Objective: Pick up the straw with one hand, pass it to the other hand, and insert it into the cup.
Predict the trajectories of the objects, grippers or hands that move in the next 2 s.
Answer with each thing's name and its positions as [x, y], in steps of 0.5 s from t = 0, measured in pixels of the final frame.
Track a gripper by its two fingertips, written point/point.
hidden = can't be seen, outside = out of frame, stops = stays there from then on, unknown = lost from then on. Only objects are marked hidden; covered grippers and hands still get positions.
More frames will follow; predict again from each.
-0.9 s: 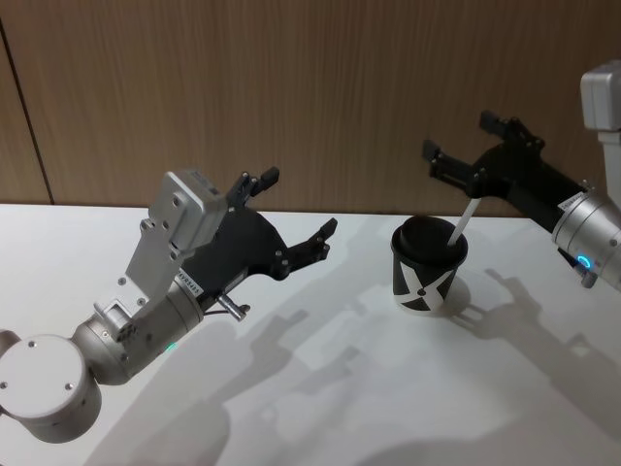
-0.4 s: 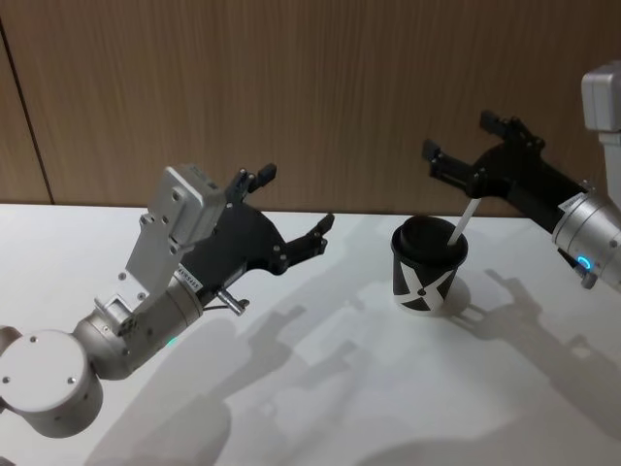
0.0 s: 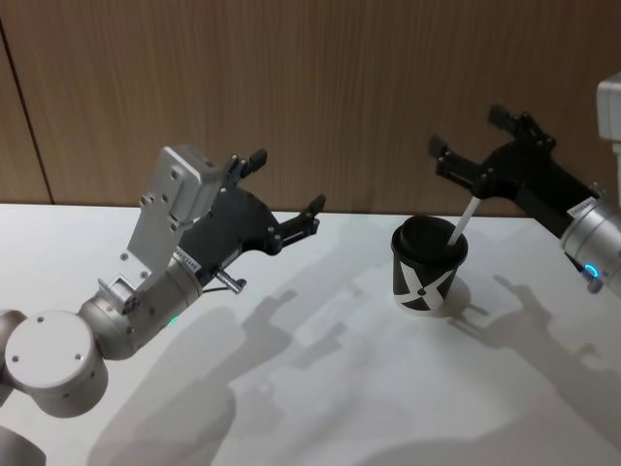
robot's left gripper: [264, 151]/[320, 197] [275, 138]/[328, 185] [307, 129]/[355, 181] [327, 122]/[373, 178] [332, 120]/[378, 178]
robot's right gripper: [435, 141]/[494, 110] [440, 149]/[501, 115] [426, 168]/[484, 133] [416, 176]/[474, 140] [413, 178]/[470, 142]

